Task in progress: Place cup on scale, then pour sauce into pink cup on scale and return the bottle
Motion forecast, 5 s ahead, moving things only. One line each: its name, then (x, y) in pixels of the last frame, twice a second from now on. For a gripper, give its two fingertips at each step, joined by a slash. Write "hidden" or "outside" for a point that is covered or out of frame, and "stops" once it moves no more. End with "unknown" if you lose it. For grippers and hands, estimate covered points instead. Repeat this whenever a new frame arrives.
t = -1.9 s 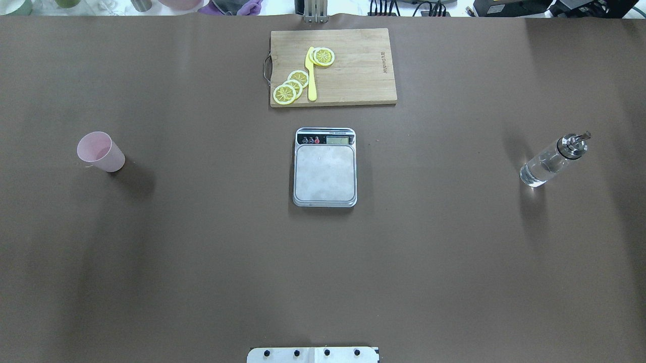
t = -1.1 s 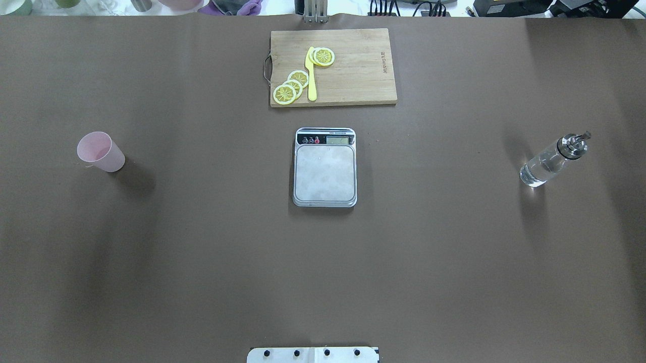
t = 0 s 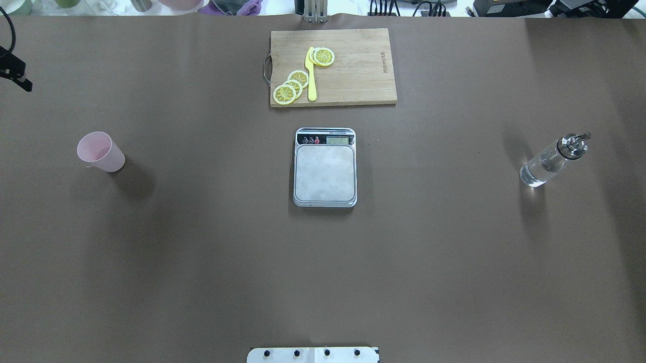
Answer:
pink plastic cup: (101, 152) (101, 152) (101, 152) (101, 152) (101, 152) (102, 151) (107, 143) (121, 131) (146, 118) (194, 115) (242, 118)
robot's left gripper: outside/(29, 89) (33, 116)/(72, 110) (54, 132)/(87, 128) (70, 145)/(96, 142) (74, 151)/(93, 149) (86, 149)/(86, 149) (92, 143)/(93, 143) (103, 131)/(104, 131) (125, 117)/(126, 117) (174, 115)/(175, 115) (223, 127)/(224, 126)
robot's right gripper: outside outside outside outside outside (641, 171)/outside (622, 150)/(642, 120) (606, 153)/(625, 123) (598, 158)/(618, 131) (591, 164)/(608, 138) (581, 161)/(598, 135)

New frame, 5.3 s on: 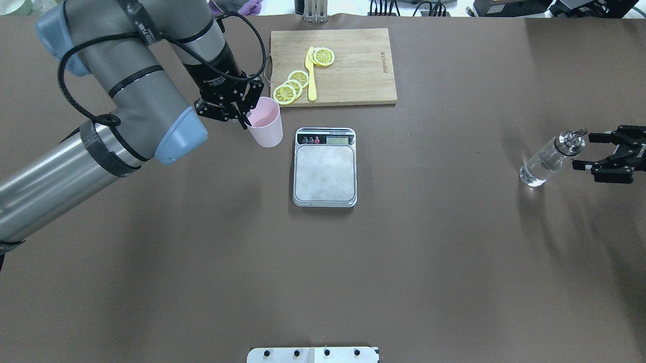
pink plastic cup: (264, 121) (286, 120) (307, 125) (325, 136) (331, 147) stops
clear glass bottle with metal spout: (551, 158) (551, 158) (552, 160) (552, 160) (552, 160) (550, 159) (550, 157) (550, 157) (551, 156) (529, 128) (495, 107)
robot's left gripper: (245, 126)/(246, 125) (272, 127)/(273, 126) (292, 129)/(293, 129) (309, 142)/(310, 142) (316, 152)/(317, 151) (316, 152)/(321, 150) (302, 151)/(335, 133) (264, 144)/(301, 126) (182, 132)/(220, 117) (88, 107)/(129, 97) outside/(9, 109)
robot's right gripper: (574, 163)/(589, 138) (563, 166)/(578, 142) (555, 172)/(569, 148) (549, 175)/(561, 151) (544, 168)/(558, 144) (539, 162)/(554, 138) (536, 160)/(549, 139) (538, 162)/(548, 145) (534, 158)/(544, 140) (512, 133)/(523, 114) (481, 106)/(494, 86)

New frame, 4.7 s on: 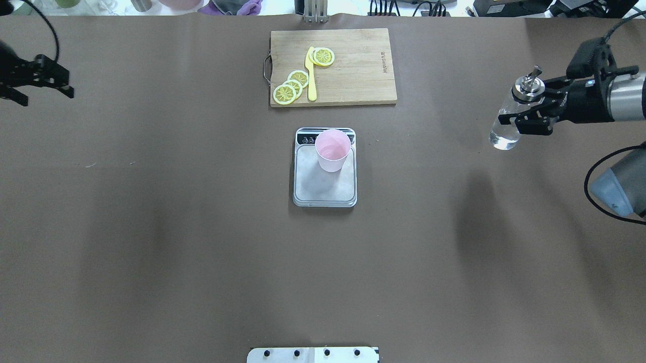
clear glass bottle with metal spout: (517, 112) (480, 104) (444, 96) (420, 109) (402, 127) (400, 146) (403, 151) (421, 148) (422, 147) (403, 143) hidden
robot's left gripper: (36, 102)/(78, 95) outside outside outside outside outside stops
robot's right gripper: (501, 121)/(514, 102) (467, 99)/(480, 79) (429, 100)/(442, 79) (401, 117)/(415, 94) (386, 136)/(399, 113) (383, 158)/(397, 134) (396, 163)/(410, 138) (407, 161)/(422, 136) (407, 156)/(421, 132) (394, 153)/(409, 129) (393, 157)/(406, 132)

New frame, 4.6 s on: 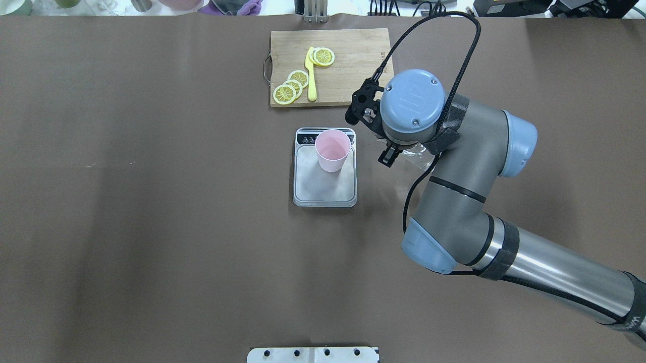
clear glass bottle with metal spout: (401, 142) hidden hidden hidden hidden hidden hidden hidden hidden (392, 156) (395, 157)
robot's right gripper: (394, 153)/(408, 129) (393, 157)/(407, 133) (393, 162)/(407, 137) (389, 161)/(402, 136) (387, 161)/(399, 136) (389, 162)/(401, 137) (390, 161)/(402, 136) (391, 159)/(403, 133) (388, 162)/(399, 136) (388, 169)/(399, 144) (394, 168)/(404, 142)

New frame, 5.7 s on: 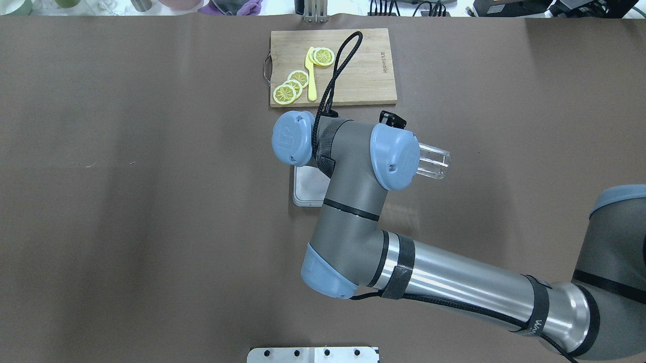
robot's right gripper: (399, 166)/(409, 139) (406, 169)/(414, 141) (403, 167)/(412, 139) (401, 166)/(408, 137) (403, 165)/(411, 136) (401, 163)/(409, 134) (390, 160)/(399, 132) (388, 158)/(397, 130) (414, 143)/(426, 115) (455, 130)/(470, 101) (494, 137)/(510, 111)

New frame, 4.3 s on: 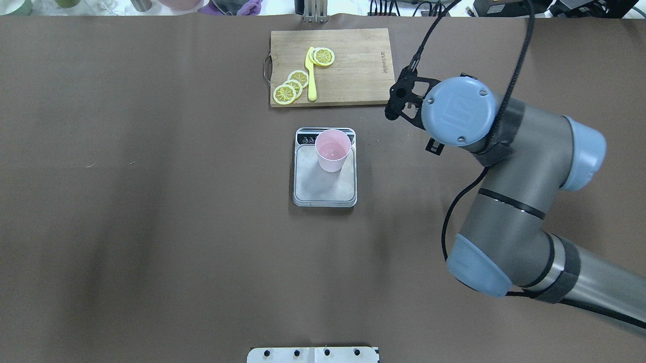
clear glass bottle with metal spout: hidden hidden (566, 137) (578, 139) (601, 142) (624, 145) (635, 143) (641, 136) (637, 126) (623, 121) (607, 124)
robot's right gripper: (439, 132)/(453, 104) (475, 132)/(491, 105) (525, 145)/(540, 120) (567, 146)/(580, 123) (604, 139)/(614, 117) (615, 149)/(623, 128) (622, 151)/(631, 131) (624, 143)/(637, 124) (621, 132)/(635, 114) (608, 126)/(621, 107) (590, 131)/(602, 111)

